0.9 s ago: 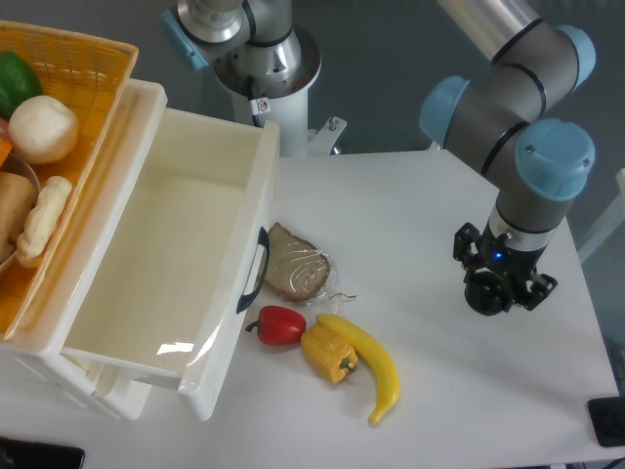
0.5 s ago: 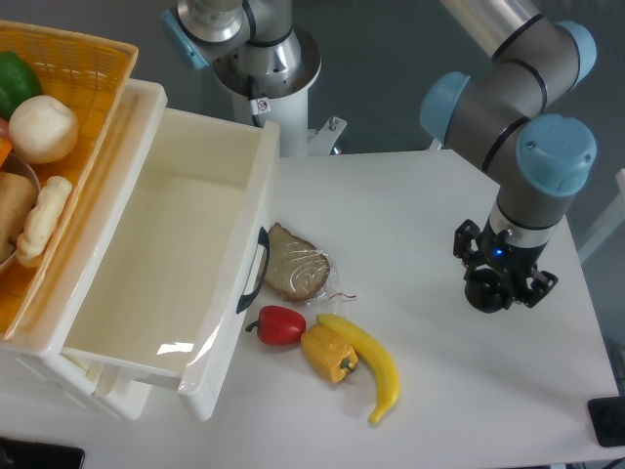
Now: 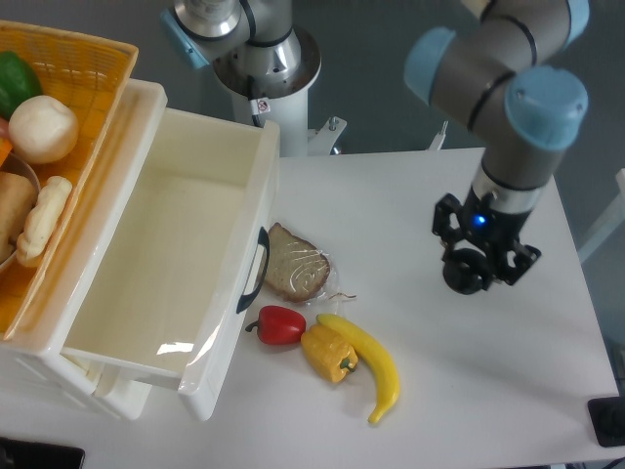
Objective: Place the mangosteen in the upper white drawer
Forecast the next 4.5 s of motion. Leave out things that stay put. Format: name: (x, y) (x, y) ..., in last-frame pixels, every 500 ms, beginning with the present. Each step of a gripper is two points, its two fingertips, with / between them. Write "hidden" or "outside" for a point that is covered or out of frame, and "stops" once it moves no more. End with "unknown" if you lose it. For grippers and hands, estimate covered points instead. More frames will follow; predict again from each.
dark round mangosteen: (465, 272) (370, 241) (272, 214) (203, 209) (183, 224) (183, 248) (183, 275) (193, 281) (198, 278) (198, 278)
gripper: (472, 273)/(468, 271) (381, 236)/(378, 234) (273, 216)/(270, 214) (199, 210)/(196, 207) (187, 226)/(185, 221) (187, 251)/(179, 233) (196, 263)/(173, 211) (237, 267)/(202, 219) (401, 249)/(338, 219) (505, 242)/(446, 220)

